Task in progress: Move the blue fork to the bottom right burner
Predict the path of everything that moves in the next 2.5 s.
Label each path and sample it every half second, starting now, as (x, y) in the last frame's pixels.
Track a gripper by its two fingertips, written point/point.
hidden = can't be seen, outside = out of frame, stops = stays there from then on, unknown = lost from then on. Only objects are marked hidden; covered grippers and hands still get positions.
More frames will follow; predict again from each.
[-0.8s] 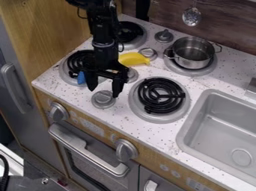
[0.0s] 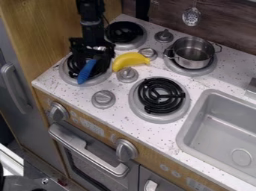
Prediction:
blue-handled fork: (91, 66) (89, 67) (87, 69) (109, 70) (136, 93) (149, 97)
black robot gripper: (79, 68)/(103, 72) (75, 70)/(95, 73) (76, 74)/(91, 76) (99, 73)/(112, 77) (127, 95)/(140, 101) (139, 100)/(151, 106)

